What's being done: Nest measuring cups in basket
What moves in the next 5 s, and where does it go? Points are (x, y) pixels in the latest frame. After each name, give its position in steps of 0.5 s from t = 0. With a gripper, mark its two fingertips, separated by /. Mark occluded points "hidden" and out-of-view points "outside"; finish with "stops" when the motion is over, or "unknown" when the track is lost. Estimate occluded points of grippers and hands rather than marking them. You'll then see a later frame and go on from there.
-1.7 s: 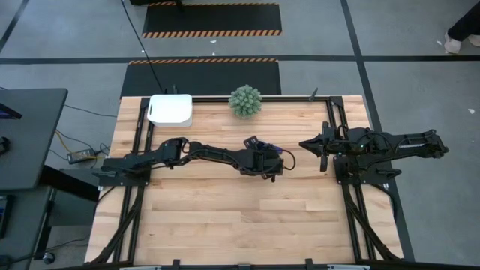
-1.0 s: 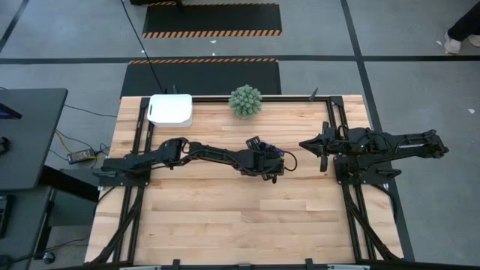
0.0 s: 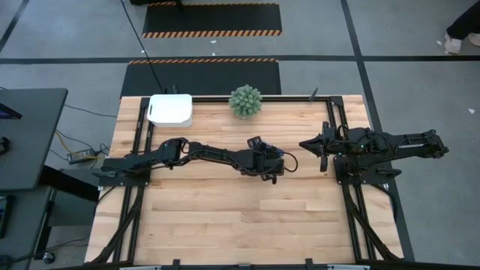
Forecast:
robot's left gripper: (265, 149)/(267, 155) (265, 150)/(267, 156) (264, 150)/(266, 154) (264, 149)/(265, 153) (261, 148)/(262, 153) (259, 146)/(260, 150) (253, 138)/(255, 143) (244, 127)/(247, 132) (236, 117)/(239, 122) (227, 115)/(230, 120) (220, 107)/(223, 111)

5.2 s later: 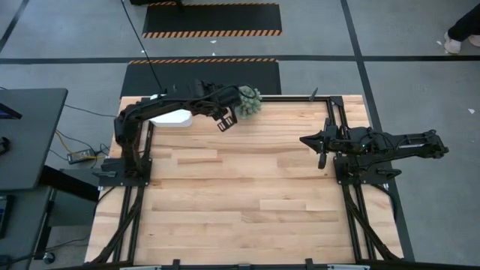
stack of nested measuring cups: hidden (221, 107) (202, 114) (186, 110) (174, 110) (169, 105) (169, 107) stops
robot's left gripper: (218, 104)/(221, 109) (217, 104)/(220, 108) (203, 114)/(206, 118) (186, 111)/(189, 115) (175, 109)/(177, 113) (169, 104)/(172, 108) (168, 107)/(171, 110) (172, 108)/(174, 111) stops
robot's right gripper: (300, 139)/(300, 138) (300, 139)/(300, 138) (300, 139)/(300, 138) (300, 138)/(300, 138) (300, 135)/(300, 135) (301, 133)/(301, 133) (303, 128)/(304, 127) stops

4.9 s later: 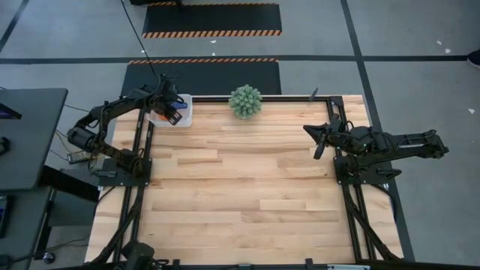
robot's left gripper: (170, 109)/(174, 113) (171, 109)/(174, 113) (171, 109)/(174, 113) (170, 110)/(173, 113) (168, 108)/(173, 113) (168, 105)/(173, 110) (174, 106)/(179, 112) (175, 117)/(177, 124) (161, 139)/(160, 148) (147, 149)/(145, 158) (166, 138)/(165, 147)
robot's right gripper: (303, 127)/(304, 126) (303, 126)/(304, 125) (303, 126)/(304, 125) (303, 125)/(304, 125) (303, 126)/(304, 125) (303, 126)/(304, 125) (303, 126)/(304, 125) (306, 124)/(307, 123) (307, 129)/(307, 128) (320, 127)/(320, 126) (317, 129)/(317, 129)

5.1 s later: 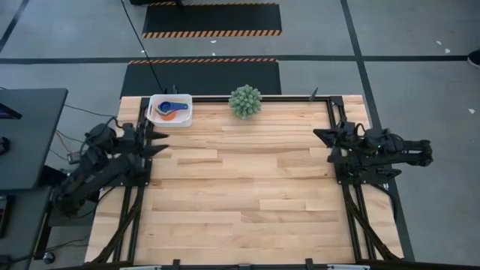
robot's left gripper: (169, 136)/(168, 145) (182, 142)/(182, 150) stops
robot's right gripper: (314, 130)/(315, 129) (305, 137)/(305, 137) stops

